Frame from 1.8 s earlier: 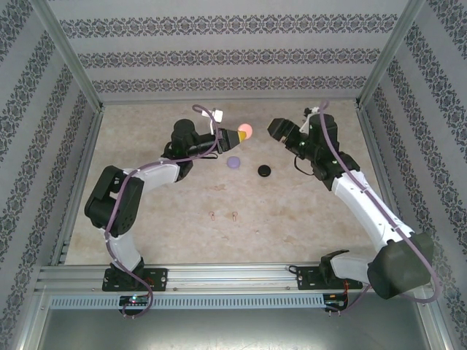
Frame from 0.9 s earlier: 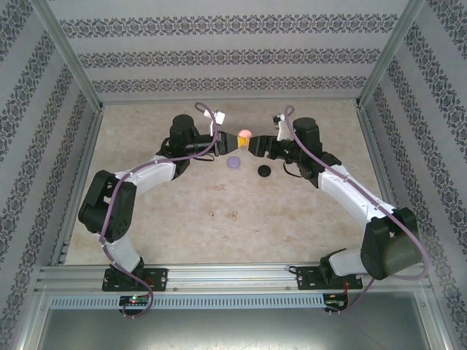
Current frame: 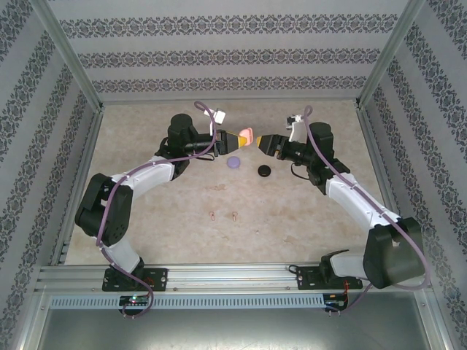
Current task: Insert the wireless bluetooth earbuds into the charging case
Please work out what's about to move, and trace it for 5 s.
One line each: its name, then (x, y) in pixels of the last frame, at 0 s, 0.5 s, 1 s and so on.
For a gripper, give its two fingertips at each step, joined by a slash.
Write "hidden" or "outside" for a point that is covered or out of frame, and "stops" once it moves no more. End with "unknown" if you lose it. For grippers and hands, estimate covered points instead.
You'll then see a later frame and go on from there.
pink charging case: (246, 136) (247, 136) (247, 136) (248, 136) (249, 135) (251, 134) (255, 140) (255, 150) (250, 153) stops
robot's left gripper: (245, 140)/(246, 141) (245, 140)/(246, 141) (246, 139)/(247, 140) (246, 140)/(247, 141) (247, 139)/(248, 140) (248, 135)/(252, 138) (233, 112)/(242, 119) (239, 135)/(245, 139) (245, 148)/(248, 152) (246, 153)/(248, 156) (246, 155)/(248, 157)
robot's right gripper: (257, 140)/(265, 141) (252, 139)/(258, 140) (251, 141)/(256, 142) (251, 140)/(255, 141) (251, 138)/(253, 139) (253, 136)/(253, 137) (262, 143)/(262, 143) (263, 149)/(264, 149) (256, 154)/(256, 154) stops

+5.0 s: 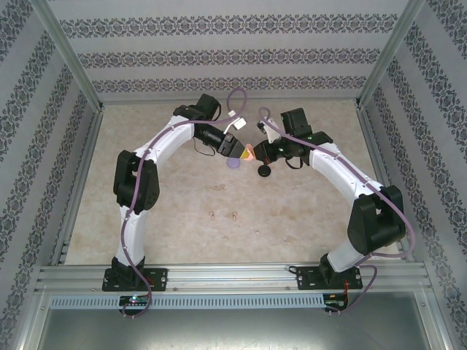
pink charging case: (248, 152) (240, 148) (231, 143) (209, 127) (184, 118) (164, 111) (156, 110) (155, 110) (155, 110) (160, 112) (177, 119)
robot's left gripper: (246, 155)/(248, 157) (248, 156)/(248, 157) (231, 147)/(232, 148) (212, 128)/(213, 129) (190, 120)/(192, 121) (165, 113)/(168, 113) (158, 112)/(161, 112) (157, 112)/(160, 112) (157, 112)/(160, 112) (160, 113)/(163, 113) (173, 118)/(176, 118)
robot's right gripper: (254, 153)/(254, 153) (254, 153)/(254, 153) (260, 147)/(272, 144) (237, 182)/(251, 181) (214, 201)/(228, 199) (210, 209)/(223, 207) (207, 214)/(218, 212) (209, 214)/(217, 212) (212, 214)/(216, 213) (215, 206)/(219, 205) (242, 179)/(246, 179)

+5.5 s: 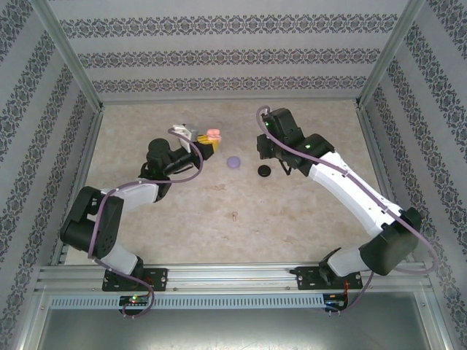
pink charging case: (214, 137) (232, 137) (250, 136) (250, 138) (250, 139) (250, 140) (250, 141) (250, 141) (251, 141) (251, 139) (251, 137)
robot's left gripper: (214, 139)/(216, 141) (247, 142)/(248, 145) (251, 140)/(252, 142) (253, 143)/(253, 146) (253, 143)/(253, 146) (253, 143)/(253, 146) (253, 144)/(253, 147) (253, 145)/(254, 148) (253, 145)/(253, 148) (253, 144)/(253, 147) (253, 139)/(254, 142)
robot's right gripper: (263, 143)/(267, 142) (260, 127)/(265, 126) (260, 129)/(264, 127) (255, 131)/(259, 129) (253, 134)/(256, 132) (251, 134)/(253, 133) (250, 136)/(253, 135) (252, 137)/(254, 136) (250, 137)/(251, 136) (246, 141)/(253, 138) (243, 132)/(263, 126)

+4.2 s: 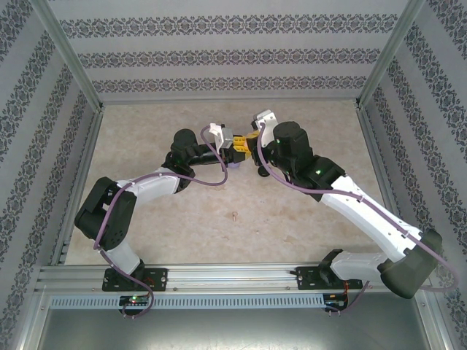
pink charging case: (251, 141) (251, 138) (252, 136) (247, 132) (224, 125) (207, 121) (198, 120) (198, 121) (198, 121) (198, 121) (201, 123)
pink earbud: hidden hidden hidden (246, 134) (223, 127) (205, 124) (197, 122) (196, 124) stops
robot's left gripper: (253, 145)/(253, 147) (253, 141)/(254, 144) (255, 140)/(256, 143) (250, 136)/(251, 139) (223, 127)/(225, 130) (207, 124)/(210, 126) (200, 123)/(202, 125) stops
robot's right gripper: (249, 139)/(251, 137) (242, 142)/(257, 135) (247, 125)/(267, 121) (263, 142)/(281, 144) (248, 191)/(264, 194) (232, 211)/(245, 212) (230, 212)/(239, 213) (232, 214)/(240, 215) (233, 214)/(239, 215) (234, 213)/(238, 214) (245, 184)/(249, 184)

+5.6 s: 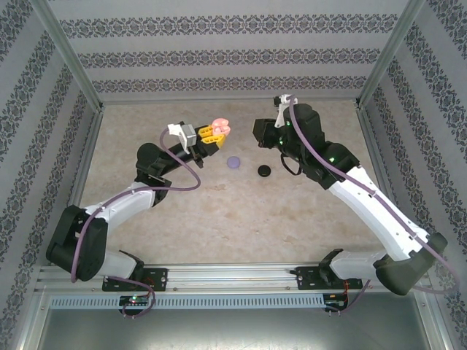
pink charging case: (220, 127) (229, 127) (237, 128) (241, 129) (242, 129) (243, 130) (244, 131) (247, 135) (255, 145) (262, 155) (259, 149)
pink earbud: (218, 130) (226, 130) (235, 131) (238, 132) (239, 132) (240, 133) (241, 133) (244, 137) (252, 146) (259, 155) hidden
pink earbud: hidden hidden hidden hidden hidden hidden hidden (252, 138) (259, 148) (266, 157) hidden
robot's left gripper: (222, 131)/(223, 134) (240, 134)/(241, 136) (241, 132)/(243, 135) (243, 133)/(244, 136) (243, 134)/(244, 137) (243, 134)/(244, 137) (243, 134)/(245, 137) (246, 136)/(247, 139) (257, 154)/(258, 157) (261, 157)/(261, 160) (259, 150)/(260, 152)
robot's right gripper: (257, 124)/(261, 124) (251, 117)/(255, 116) (245, 123)/(249, 122) (244, 123)/(247, 122) (246, 127)/(249, 126) (244, 128)/(247, 128) (248, 124)/(266, 123) (274, 114)/(287, 117) (256, 121)/(258, 122) (256, 140)/(256, 140) (292, 149)/(293, 150)

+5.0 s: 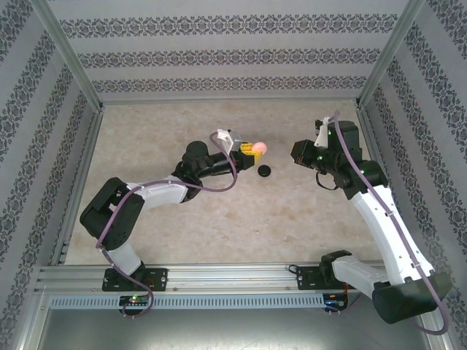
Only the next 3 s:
pink charging case: (259, 149) (250, 179) (246, 187) stops
robot's left gripper: (259, 150)/(260, 152) (250, 182)/(252, 182) (248, 190)/(251, 189) (228, 186)/(243, 184) (172, 144)/(200, 146) (138, 154)/(166, 156) (139, 168)/(163, 169)
robot's right gripper: (292, 150)/(293, 150) (291, 168)/(294, 170) (290, 166)/(296, 169) (291, 154)/(306, 161) (309, 142)/(335, 151) (308, 163)/(334, 166) (306, 160)/(331, 161)

